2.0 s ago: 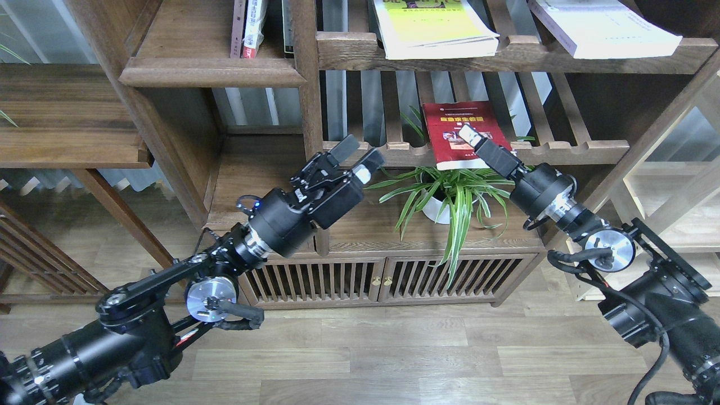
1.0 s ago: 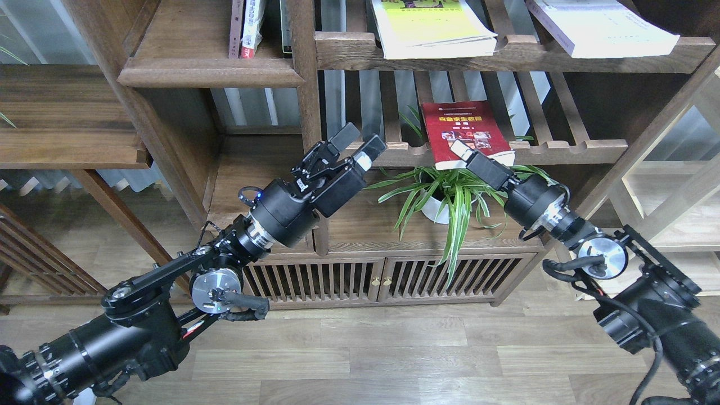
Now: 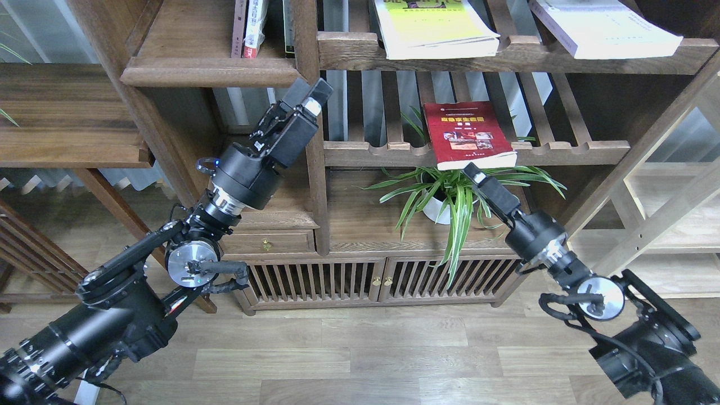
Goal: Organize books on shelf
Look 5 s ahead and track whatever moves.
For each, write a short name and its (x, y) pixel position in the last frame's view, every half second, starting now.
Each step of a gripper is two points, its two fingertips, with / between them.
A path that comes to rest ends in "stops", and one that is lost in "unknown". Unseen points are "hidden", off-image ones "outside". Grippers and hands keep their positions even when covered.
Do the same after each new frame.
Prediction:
red book: (467, 134) (467, 134) (467, 134) (467, 134) (467, 134) (467, 134) (467, 134) (467, 131) (468, 133) (468, 141) (470, 157)
robot's left gripper: (297, 56)/(347, 104) (289, 56)/(340, 103) (287, 58)/(338, 105) (280, 60)/(331, 107) (279, 63)/(330, 109) (280, 65)/(330, 111) (279, 69)/(330, 115) (280, 72)/(330, 117) (302, 108)/(347, 152) (325, 132)/(366, 174) (319, 135)/(360, 176)
robot's right gripper: (492, 156)/(454, 189) (502, 164)/(461, 191) (494, 172)/(454, 190) (476, 159)/(436, 175) (495, 163)/(458, 175) (490, 152)/(460, 161) (481, 155)/(465, 160) (468, 145)/(467, 145) (472, 156)/(472, 156) (470, 170)/(470, 170) (471, 183)/(471, 183)

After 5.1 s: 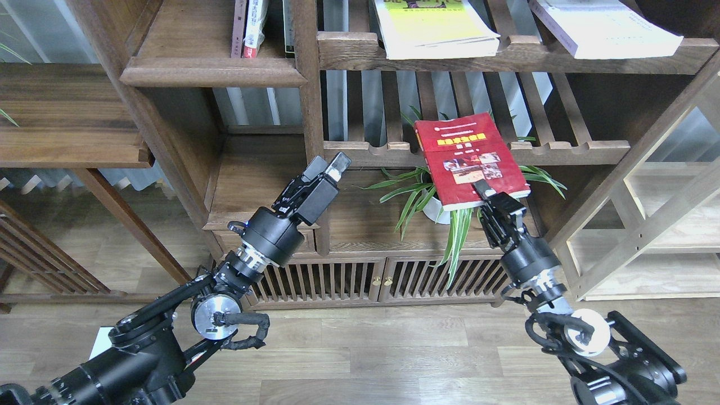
red book: (470, 161) (479, 181) (473, 204) (439, 192) (397, 190) (378, 197) (375, 199) (371, 186) (372, 192) (382, 195) (387, 190)
robot's left gripper: (319, 137)/(359, 177) (337, 154)/(374, 194) (331, 159)/(369, 197) (338, 174)/(375, 212) (360, 184)/(394, 227) (349, 177)/(386, 215) (359, 183)/(387, 211) (370, 187)/(380, 196) (375, 195)/(375, 195) (380, 197)/(380, 197) (393, 194)/(393, 194)
robot's right gripper: (476, 188)/(476, 188) (483, 212)/(483, 212) (478, 233)/(478, 233) (438, 221)/(438, 221) (405, 219)/(405, 219) (390, 225)/(390, 225) (383, 229)/(383, 229) (370, 222)/(369, 223) (375, 224)/(360, 237) (407, 203)/(378, 225) (459, 194)/(425, 213)

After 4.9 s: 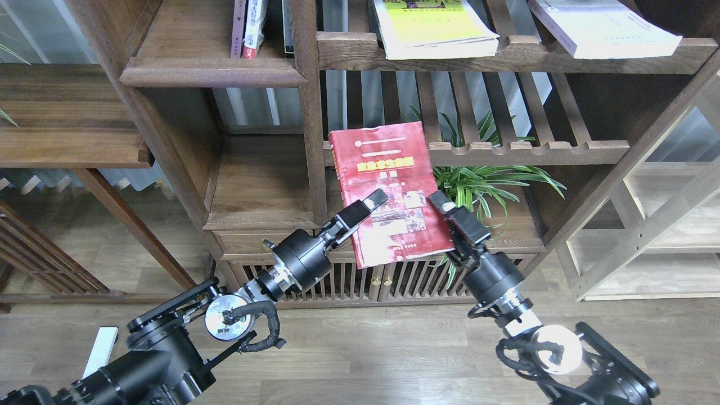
red book: (390, 195) (368, 170) (322, 146) (238, 102) (130, 52) (80, 21) (102, 10) (122, 4) (130, 3) (148, 3) (166, 3)
robot's left gripper: (388, 197)/(388, 197) (352, 179)/(352, 179) (332, 168)/(332, 168) (245, 106)/(245, 106) (128, 34)/(128, 34) outside outside outside outside outside outside
robot's right gripper: (446, 194)/(412, 215) (484, 183)/(450, 200) (492, 185)/(456, 202) (492, 176)/(455, 193) (488, 176)/(450, 194) (485, 173)/(447, 192) (486, 173)/(446, 192) (487, 173)/(446, 192) (487, 173)/(446, 192) (500, 168)/(457, 184) (512, 167)/(468, 182)

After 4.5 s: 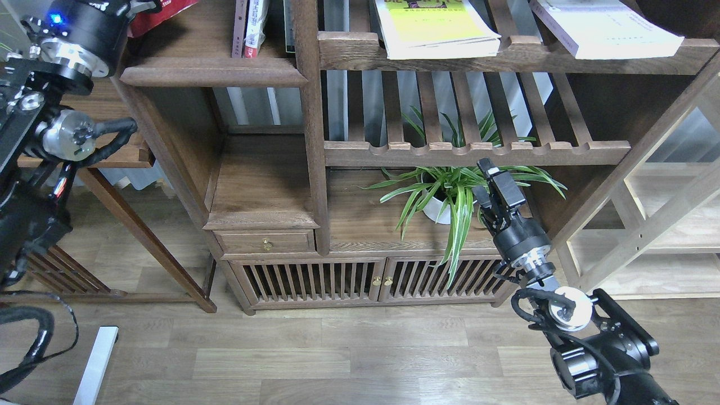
red book: (150, 3) (167, 3) (185, 2) (203, 3) (206, 4) (205, 6) (203, 12) (201, 16) (204, 16) (208, 16) (213, 16)
robot's right gripper: (501, 168)/(458, 185) (512, 167)/(469, 182) (515, 164)/(471, 178) (519, 163)/(475, 176) (524, 163)/(479, 176) (524, 163)/(479, 176) (524, 163)/(479, 176) (524, 163)/(479, 176) (524, 165)/(479, 178) stops

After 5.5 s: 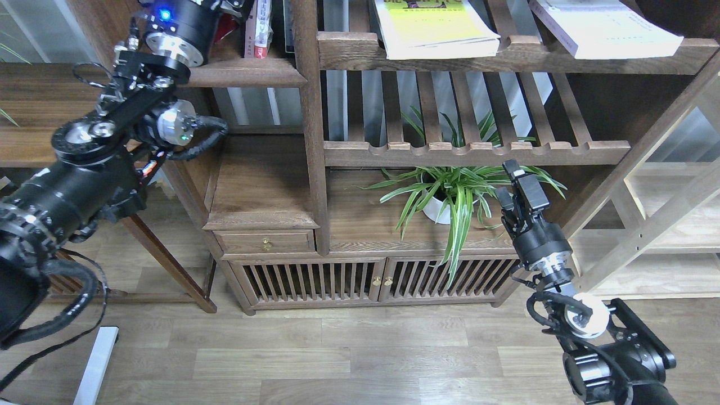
robot's left gripper: outside outside outside outside/(295, 30) (253, 35)/(316, 80) (314, 98)/(364, 138) (340, 133)/(386, 172) (338, 136)/(384, 176) (334, 136)/(381, 176) stops
robot's right gripper: (525, 171)/(480, 184) (521, 173)/(477, 187) (527, 173)/(482, 187) (539, 156)/(492, 168) (569, 130)/(519, 139) (638, 86)/(579, 92) (673, 53)/(610, 62) (680, 43)/(617, 53) (669, 41)/(614, 48) (663, 40)/(610, 49) (647, 43)/(597, 52)

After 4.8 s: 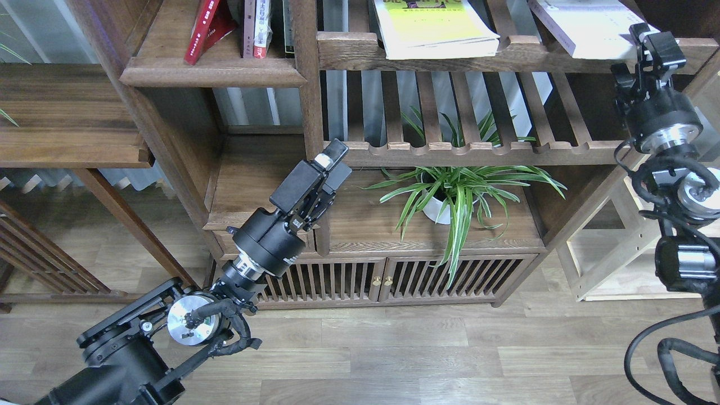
pale lavender book: (599, 19) (599, 19) (601, 17) (612, 12) (637, 8) (656, 13) (653, 36) (650, 70) (657, 117) (622, 152) (528, 176)
robot's left gripper: (330, 135)/(378, 176) (329, 136)/(376, 176) (326, 140)/(374, 180) (326, 142)/(374, 183) (326, 141)/(373, 181) (324, 135)/(372, 176) (322, 137)/(371, 177) (335, 136)/(384, 179) (340, 140)/(388, 184) (354, 163)/(395, 204) (354, 171)/(396, 208)
robot's right gripper: (648, 49)/(598, 57) (638, 43)/(599, 50) (627, 33)/(619, 34) (637, 22)/(637, 22) (657, 18)/(657, 18) (687, 13)/(687, 13) (668, 70)/(668, 70) (668, 103)/(668, 103) (690, 138)/(690, 138) (656, 176)/(656, 176) (555, 196)/(555, 196)

